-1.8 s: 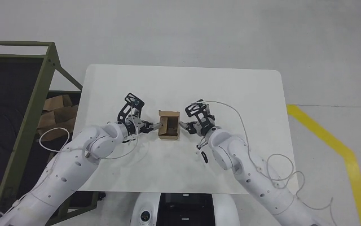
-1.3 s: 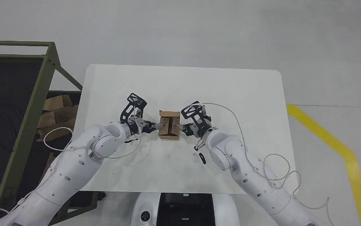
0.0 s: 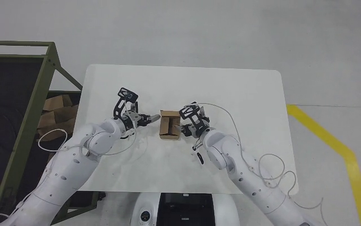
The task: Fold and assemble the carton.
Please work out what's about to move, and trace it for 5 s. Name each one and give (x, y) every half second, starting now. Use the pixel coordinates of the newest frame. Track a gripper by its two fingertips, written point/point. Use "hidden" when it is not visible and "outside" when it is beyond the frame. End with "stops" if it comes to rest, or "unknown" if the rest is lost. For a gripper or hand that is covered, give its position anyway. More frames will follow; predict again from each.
robot's left gripper: (137, 106)/(160, 118) (138, 99)/(163, 111) (138, 99)/(162, 113) (139, 101)/(162, 117) (141, 104)/(164, 121) (143, 106)/(165, 122) stops
robot's right gripper: (174, 127)/(200, 111) (173, 132)/(198, 113) (174, 142)/(196, 121) (173, 135)/(197, 116) (174, 136)/(196, 115) (173, 136)/(197, 114) (170, 133)/(194, 111) (170, 132)/(194, 110) (170, 131)/(194, 110) (169, 131)/(194, 110) (171, 128)/(196, 108)

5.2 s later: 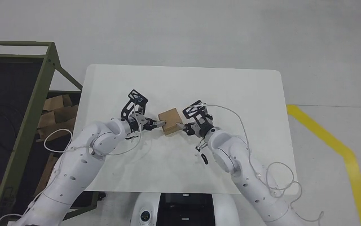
robot's left gripper: (144, 107)/(166, 124) (144, 108)/(166, 124) (144, 107)/(166, 123) (144, 107)/(166, 124) (144, 107)/(166, 123) (144, 106)/(166, 122) (142, 105)/(165, 120) (138, 101)/(162, 112) (137, 99)/(162, 107) stops
robot's right gripper: (175, 125)/(202, 107) (171, 126)/(198, 108) (169, 132)/(194, 111) (169, 130)/(194, 110) (169, 129)/(194, 109) (169, 128)/(194, 108) stops

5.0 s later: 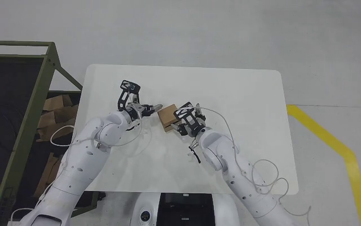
small brown cardboard carton: (170, 118) (170, 118) (170, 118) (170, 118) (170, 118) (170, 118) (170, 118) (170, 118) (170, 118) (175, 116) (178, 115)
robot's left gripper: (138, 98)/(163, 107) (145, 102)/(168, 115) (146, 103)/(169, 116) (145, 103)/(168, 116) (145, 103)/(168, 116) (145, 103)/(168, 116) (145, 103)/(168, 116) (135, 102)/(159, 113) (133, 106)/(158, 116) (141, 100)/(165, 110) (144, 98)/(168, 109)
robot's right gripper: (170, 126)/(196, 108) (169, 126)/(195, 107) (169, 126)/(195, 107) (169, 126)/(195, 107) (171, 121)/(199, 104) (174, 118)/(202, 105) (174, 119)/(202, 106) (177, 119)/(204, 105) (179, 120)/(206, 106) (177, 123)/(202, 105) (178, 126)/(200, 105)

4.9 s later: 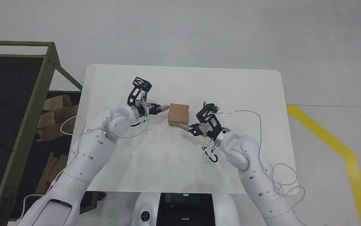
robot's left gripper: (146, 97)/(169, 108) (141, 99)/(166, 111) (136, 97)/(160, 110) (134, 98)/(157, 110) (133, 98)/(156, 111) (130, 99)/(154, 111) (129, 99)/(154, 110) (128, 100)/(152, 110) (128, 100)/(153, 110) (128, 100)/(153, 110) (133, 101)/(159, 110)
robot's right gripper: (178, 126)/(200, 105) (178, 128)/(198, 104) (184, 131)/(196, 102) (183, 131)/(193, 101) (181, 135)/(189, 104) (180, 130)/(189, 100) (178, 130)/(186, 101) (176, 129)/(185, 100) stops

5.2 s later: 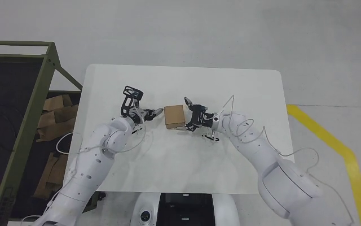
small brown cardboard carton: (175, 116) (179, 116) (182, 116) (182, 116) (181, 116) (181, 114) (182, 113) stops
robot's left gripper: (138, 101)/(163, 111) (146, 98)/(171, 109) (149, 97)/(174, 108) (148, 99)/(173, 110) stops
robot's right gripper: (175, 130)/(182, 100) (180, 128)/(189, 99) (182, 130)/(189, 100) (180, 131)/(187, 101) (179, 130)/(186, 101) (178, 130)/(185, 101) (178, 125)/(185, 101) (179, 124)/(187, 100) (180, 126)/(190, 98) (179, 124)/(189, 98) (179, 121)/(187, 100)

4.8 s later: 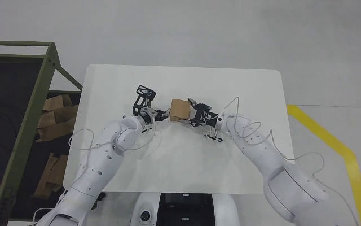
robot's left gripper: (149, 101)/(174, 112) (148, 101)/(173, 112) (146, 97)/(171, 105) (148, 97)/(174, 105) (152, 97)/(177, 107) (153, 98)/(178, 107) (151, 96)/(177, 105) (142, 90)/(169, 98) (127, 92)/(155, 102) (113, 97)/(141, 109) (114, 96)/(142, 108)
robot's right gripper: (179, 121)/(187, 100) (179, 121)/(187, 100) (179, 125)/(189, 98) (181, 125)/(191, 96) (181, 125)/(190, 97) (179, 123)/(187, 99) (180, 121)/(187, 98) (179, 117)/(187, 92) (179, 121)/(185, 92) (180, 131)/(188, 97) (181, 128)/(190, 94)

